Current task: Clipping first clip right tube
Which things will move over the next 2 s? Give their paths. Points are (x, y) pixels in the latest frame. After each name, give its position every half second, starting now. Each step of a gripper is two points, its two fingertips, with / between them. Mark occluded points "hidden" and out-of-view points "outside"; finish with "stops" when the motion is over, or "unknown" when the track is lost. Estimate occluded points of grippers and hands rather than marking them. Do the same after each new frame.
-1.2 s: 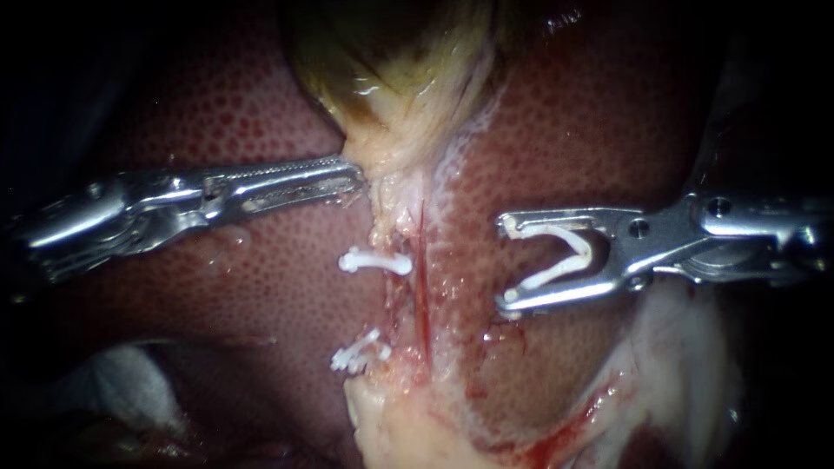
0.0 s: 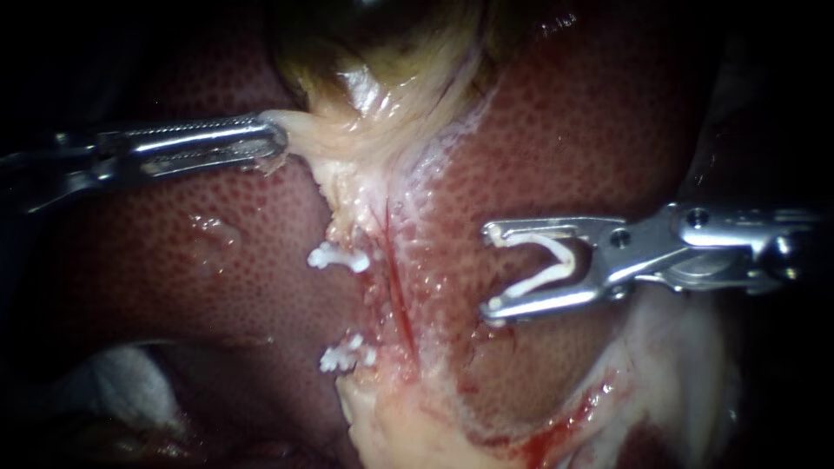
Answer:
white surgical clip: (533, 268) (466, 304) (408, 337) (406, 348) (407, 349)
right gripper: (485, 232)/(483, 314) (426, 273)/(420, 344) (378, 311)/(367, 371) (376, 331)/(366, 380) (374, 344)/(367, 369)

